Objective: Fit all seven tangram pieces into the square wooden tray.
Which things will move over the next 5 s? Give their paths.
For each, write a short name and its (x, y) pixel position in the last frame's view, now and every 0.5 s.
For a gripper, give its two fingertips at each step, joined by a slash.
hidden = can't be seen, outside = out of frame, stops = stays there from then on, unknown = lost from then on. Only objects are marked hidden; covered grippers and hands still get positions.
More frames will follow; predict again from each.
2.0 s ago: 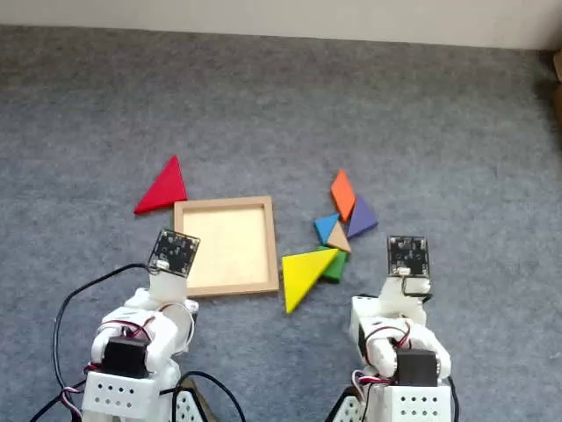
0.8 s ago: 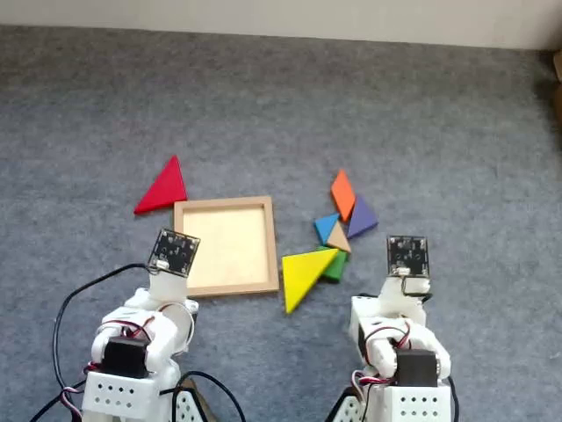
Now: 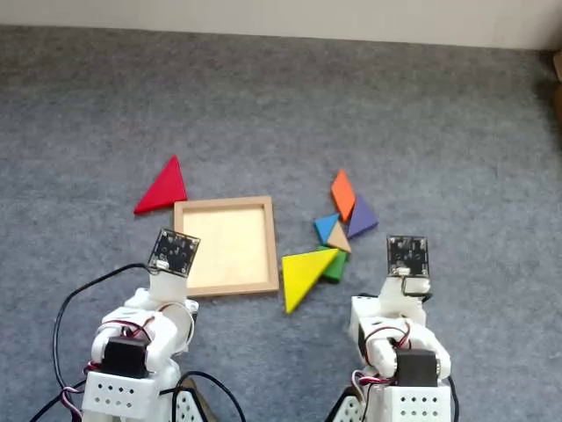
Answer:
right gripper: (385, 299)/(393, 299) (385, 299)/(393, 299) (385, 299)/(393, 299) (385, 299)/(393, 299) (389, 297)/(398, 298) (392, 287)/(400, 288) (369, 256)/(378, 255) (355, 258)/(369, 256) (320, 265)/(345, 263) (294, 270)/(330, 268) (284, 272)/(328, 271)

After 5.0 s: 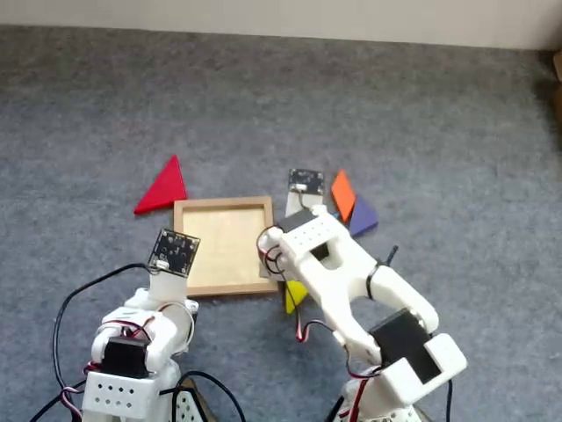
large yellow triangle: (304, 273) (304, 271) (304, 258) (292, 241) (284, 223) (288, 207) (291, 203) (294, 199) hidden hidden hidden
purple triangle: (362, 218) (362, 218) (363, 216) (363, 216) (363, 216) (363, 216) hidden hidden hidden (364, 218) (369, 227)
right gripper: (284, 272)/(328, 271) (285, 271)/(325, 268) (291, 264)/(321, 256) (287, 252)/(314, 242) (282, 239)/(309, 228) (280, 222)/(306, 211) (282, 216)/(308, 205) (285, 211)/(310, 199) (284, 210)/(310, 198) (285, 213)/(313, 200) (293, 219)/(328, 203)

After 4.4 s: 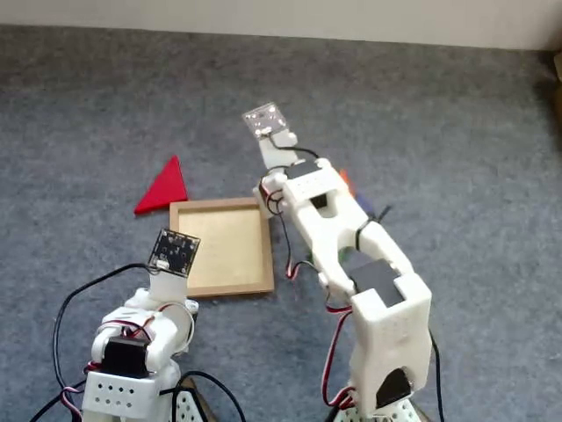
orange parallelogram: (343, 194) hidden hidden hidden (366, 229) (367, 229) stops
purple triangle: (363, 216) (368, 225) (373, 234) (378, 241) (379, 242) (379, 242) (382, 242) hidden (384, 242) stops
right gripper: (283, 212)/(310, 200) (292, 218)/(325, 202) (300, 224)/(341, 205) (308, 229)/(354, 207) (311, 229)/(360, 207) (313, 226)/(360, 205) (315, 227)/(361, 204) (299, 232)/(346, 201) (311, 225)/(358, 201) (311, 222)/(354, 198) (313, 221)/(349, 198)

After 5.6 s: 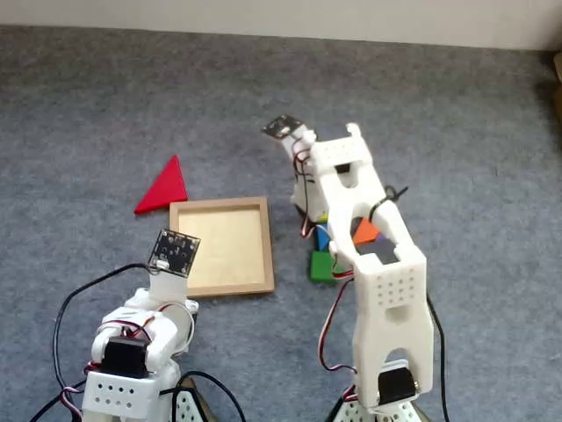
large yellow triangle: (338, 203) (318, 202) (273, 211) (279, 221) (284, 230) (285, 232) (285, 232) (285, 232) (285, 232) (285, 232) (273, 236)
right gripper: (316, 220)/(349, 198) (296, 221)/(328, 195) (252, 224)/(285, 202) (242, 228)/(283, 208) (232, 231)/(280, 213) (250, 237)/(296, 221) (276, 244)/(317, 229) (301, 251)/(337, 237) (294, 249)/(326, 234) (287, 247)/(315, 231) (274, 250)/(300, 231)

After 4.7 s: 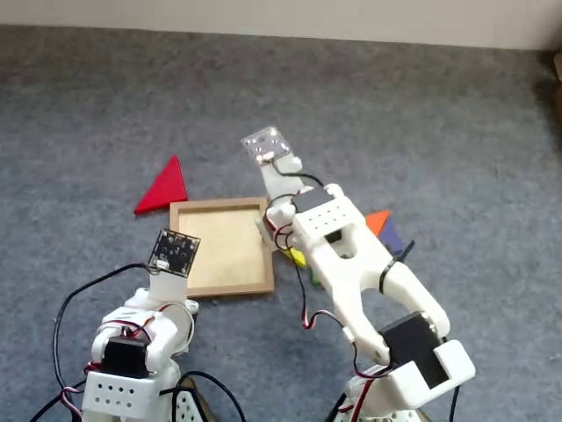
large yellow triangle: (285, 232) (265, 239) (253, 244) (247, 246) (246, 246) (242, 244) (240, 244) (241, 244) (241, 244) (249, 246) (249, 246)
right gripper: (284, 246)/(311, 229) (267, 252)/(292, 233) (264, 251)/(289, 233) (272, 246)/(298, 230) (277, 243)/(302, 230) (271, 235)/(296, 221) (265, 239)/(290, 223) (259, 254)/(284, 237) (254, 269)/(278, 251) (270, 275)/(296, 258) (279, 272)/(304, 253)

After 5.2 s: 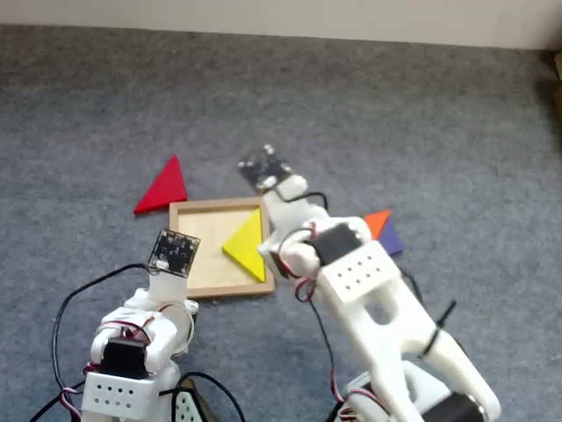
left gripper: (158, 297)/(167, 300) (158, 297)/(167, 300) (158, 297)/(167, 300) (158, 295)/(167, 298) (158, 293)/(167, 296) (151, 272)/(161, 275) (131, 220)/(148, 236) (148, 195)/(186, 217) (154, 174)/(198, 195) (148, 178)/(187, 195) (143, 179)/(177, 194)
right gripper: (286, 268)/(312, 250) (306, 253)/(336, 247) (303, 262)/(332, 258) (319, 272)/(345, 270) (334, 283)/(358, 283) (346, 289)/(369, 292) (335, 266)/(371, 267) stops

